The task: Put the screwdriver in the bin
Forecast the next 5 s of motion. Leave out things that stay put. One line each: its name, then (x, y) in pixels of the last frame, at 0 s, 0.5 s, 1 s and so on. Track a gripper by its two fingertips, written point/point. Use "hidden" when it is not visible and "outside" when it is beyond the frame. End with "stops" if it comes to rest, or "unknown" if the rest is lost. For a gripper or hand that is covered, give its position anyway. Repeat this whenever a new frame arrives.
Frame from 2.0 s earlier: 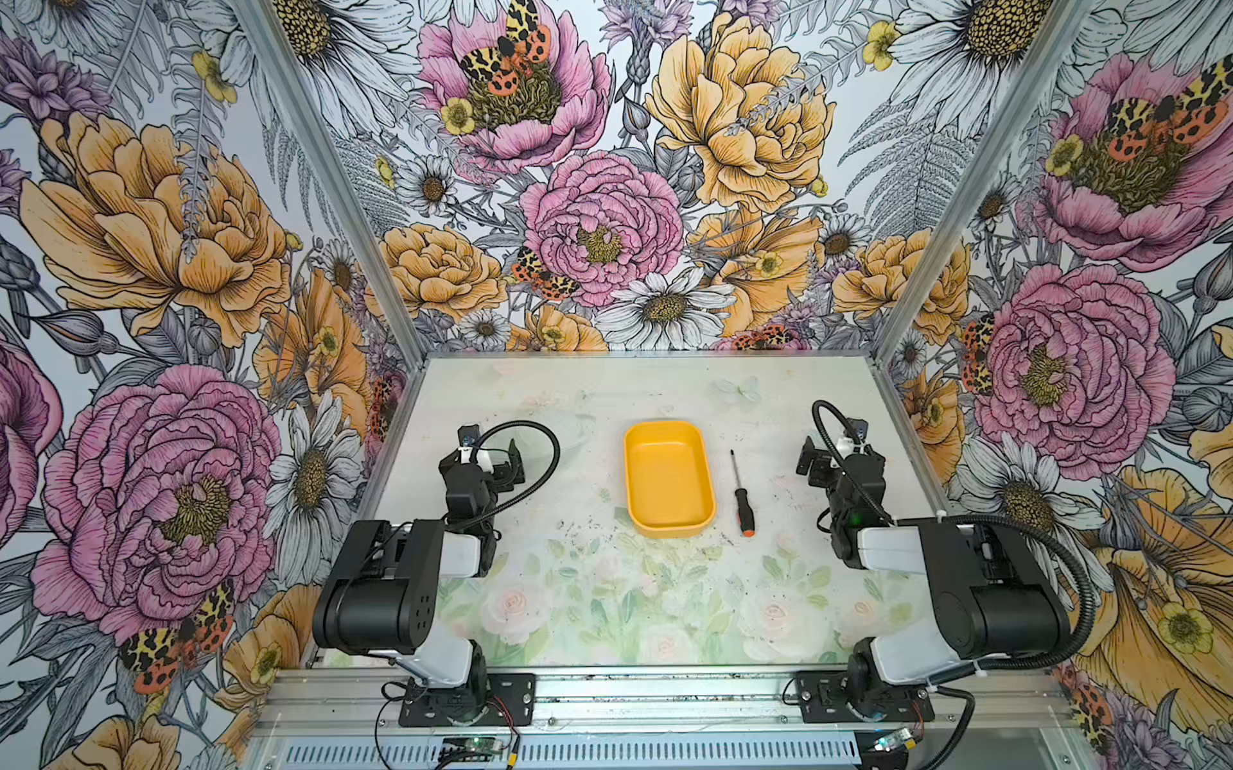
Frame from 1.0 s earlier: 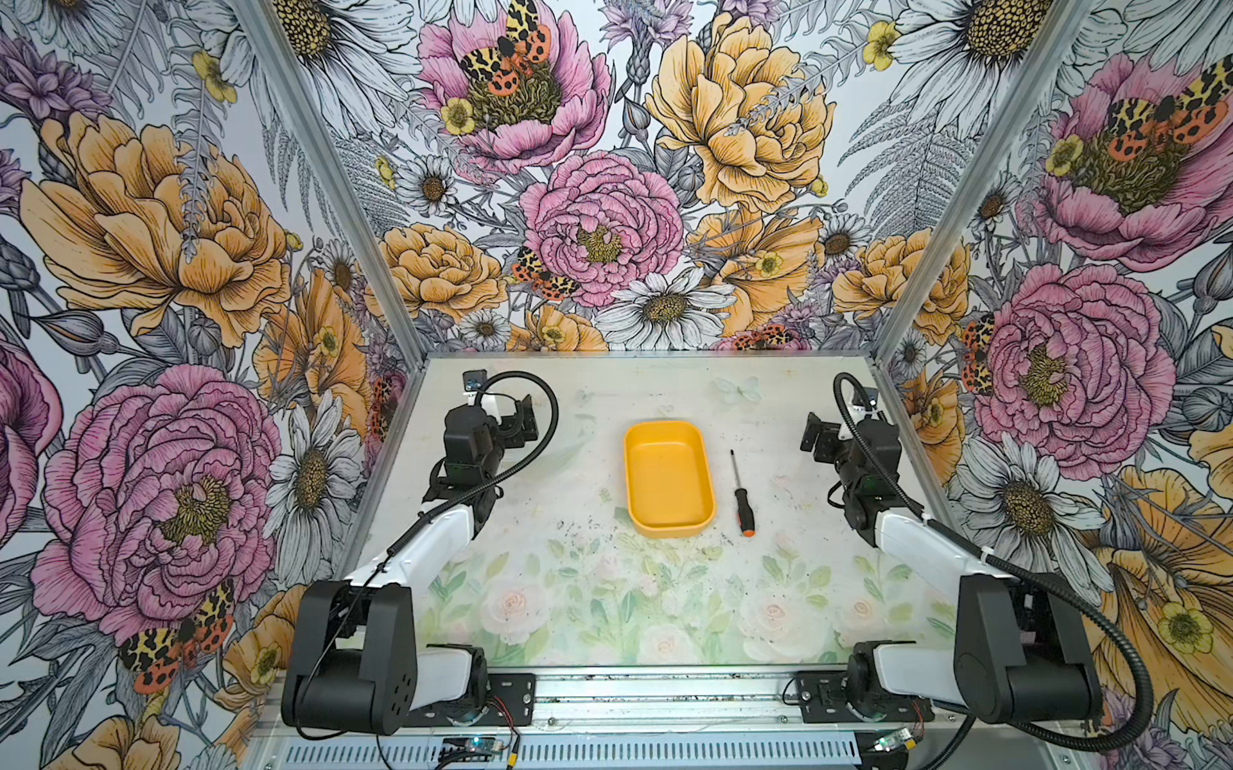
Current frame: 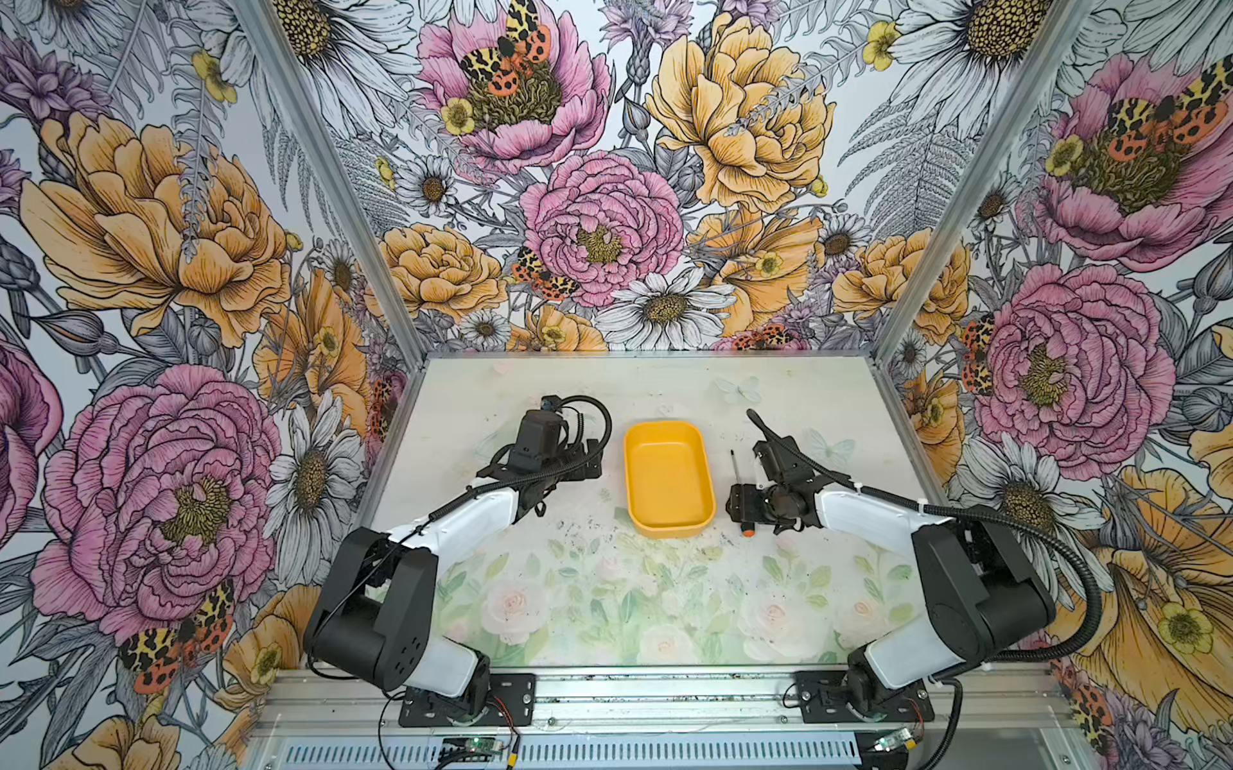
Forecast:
screwdriver with black and orange handle: (742, 501) (742, 501) (743, 498) (747, 487) (708, 434) (683, 449) (677, 469) (673, 479) (670, 484) stops
right gripper: (728, 506)/(757, 506) (734, 508)/(755, 508) (738, 505)/(754, 505) (742, 497)/(759, 497) (701, 448)/(719, 448) (676, 463)/(693, 463) (667, 482)/(684, 482) (663, 490)/(682, 490) (660, 495)/(680, 495) (657, 498)/(680, 498) (663, 485)/(693, 482)

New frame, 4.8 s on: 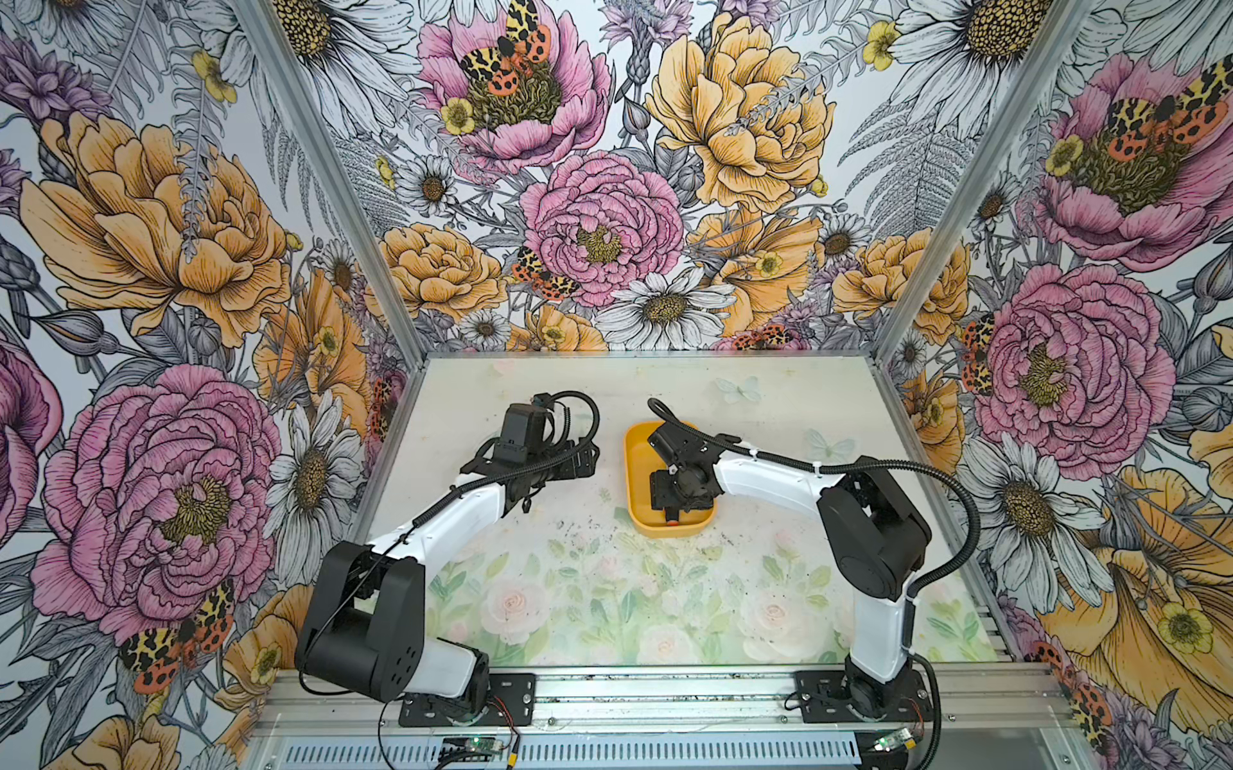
left gripper: (582, 437)/(599, 449) (554, 426)/(577, 429) (500, 429)/(530, 429) (466, 439)/(505, 436) (465, 447)/(510, 443) (472, 447)/(517, 446) (466, 441)/(511, 437) stops
right gripper: (653, 499)/(686, 499) (674, 470)/(702, 463) (758, 455)/(790, 453) (811, 449)/(848, 450) stops

